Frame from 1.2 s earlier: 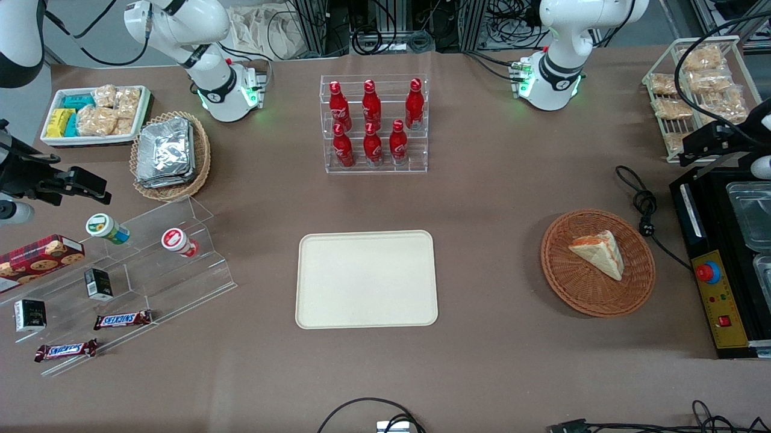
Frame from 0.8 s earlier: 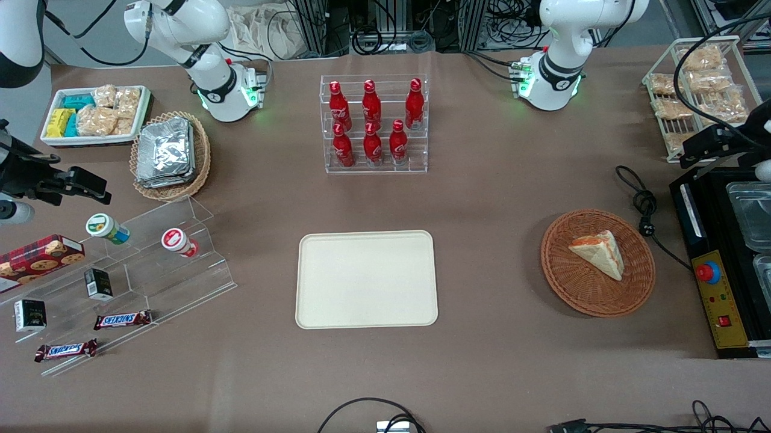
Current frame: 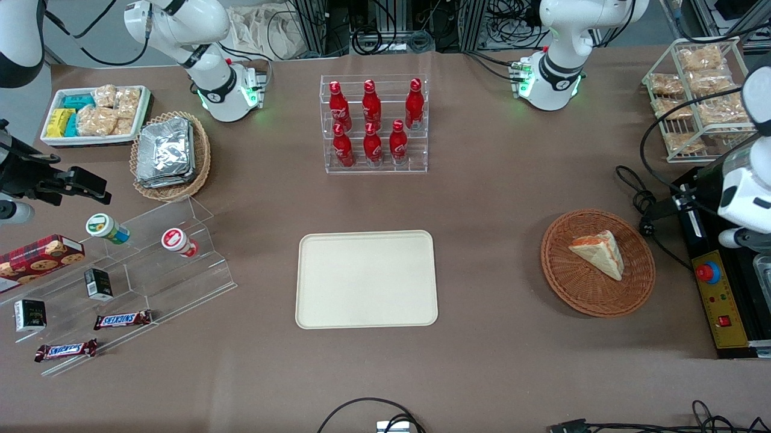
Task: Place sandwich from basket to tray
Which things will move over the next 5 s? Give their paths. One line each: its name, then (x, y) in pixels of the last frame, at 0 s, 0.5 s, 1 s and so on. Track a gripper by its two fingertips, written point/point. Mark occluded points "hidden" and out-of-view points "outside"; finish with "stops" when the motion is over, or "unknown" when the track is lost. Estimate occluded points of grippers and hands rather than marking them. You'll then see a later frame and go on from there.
wrapped triangular sandwich: (601, 253) (601, 253) (601, 253) (601, 253) (601, 253) (601, 253) (602, 252) (606, 252) (616, 251) (621, 251) (606, 254)
gripper: (653, 214)/(694, 201) (631, 235)/(662, 214) (607, 241)/(631, 220) (603, 248)/(625, 226) (597, 257)/(615, 233) (592, 260)/(608, 237) (588, 259)/(600, 243) (591, 254)/(597, 247) (611, 238)/(617, 236) (617, 237)/(625, 236) (607, 237)/(615, 237)

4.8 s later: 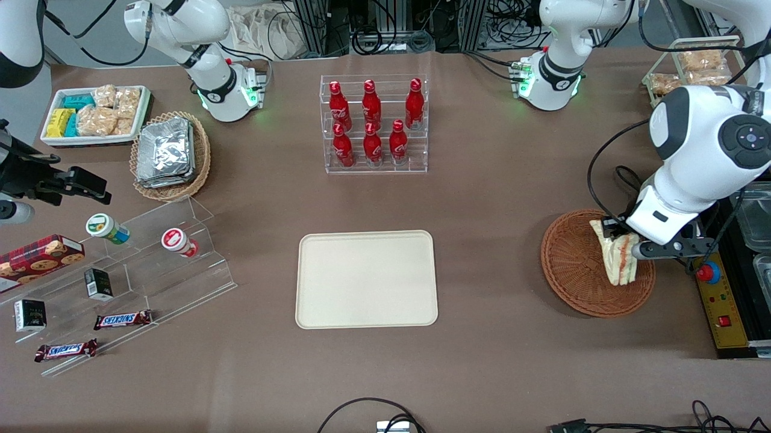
wrapped triangular sandwich: (617, 251) (592, 257) (541, 268) (483, 274) (431, 277) (414, 277) (407, 273) stops
gripper: (612, 238)/(620, 237) (588, 243)/(596, 243) (538, 253)/(547, 253) (478, 259)/(486, 259) (428, 264)/(436, 264) (413, 267)/(420, 268) (407, 264)/(413, 265) (398, 263)/(421, 265) (398, 269)/(431, 269) (477, 286)/(517, 277) (582, 259)/(627, 247)

